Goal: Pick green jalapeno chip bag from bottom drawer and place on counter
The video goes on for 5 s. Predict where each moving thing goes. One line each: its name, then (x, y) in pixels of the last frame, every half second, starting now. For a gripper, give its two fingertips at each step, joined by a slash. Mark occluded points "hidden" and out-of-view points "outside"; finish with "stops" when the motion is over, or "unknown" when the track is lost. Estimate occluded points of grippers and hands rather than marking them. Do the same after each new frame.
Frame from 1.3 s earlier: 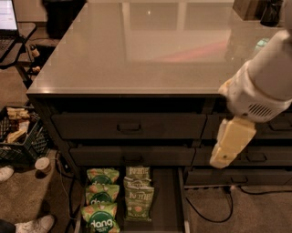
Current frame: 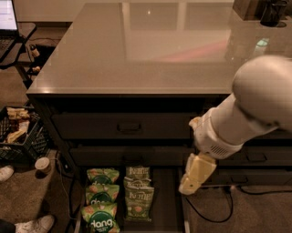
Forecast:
robot gripper: (185, 192)/(191, 123) (172, 198)/(179, 137) (165, 205)/(173, 146) (158, 213)/(167, 157) (147, 222)/(159, 172) (145, 221)/(157, 173) (136, 219)/(150, 174) (135, 216)/(150, 174) (137, 215)/(152, 176) (137, 213)/(152, 176) (136, 210)/(152, 177)

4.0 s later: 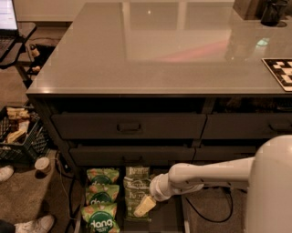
robot gripper: (137, 215)/(152, 176) (137, 213)/(152, 176) (136, 210)/(152, 177) (137, 209)/(152, 177) (137, 209)/(151, 179) (137, 210)/(150, 180) (138, 209)/(148, 184) (139, 206)/(145, 189) (142, 199)/(143, 194) (141, 201)/(143, 196) (144, 203)/(145, 198)

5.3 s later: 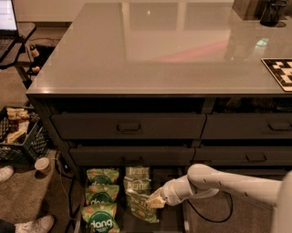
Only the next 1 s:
green Kettle jalapeno chip bag: (142, 207) (147, 199) (148, 190)
robot gripper: (148, 204)/(148, 199) (152, 197)/(153, 193) (155, 188)/(156, 183)

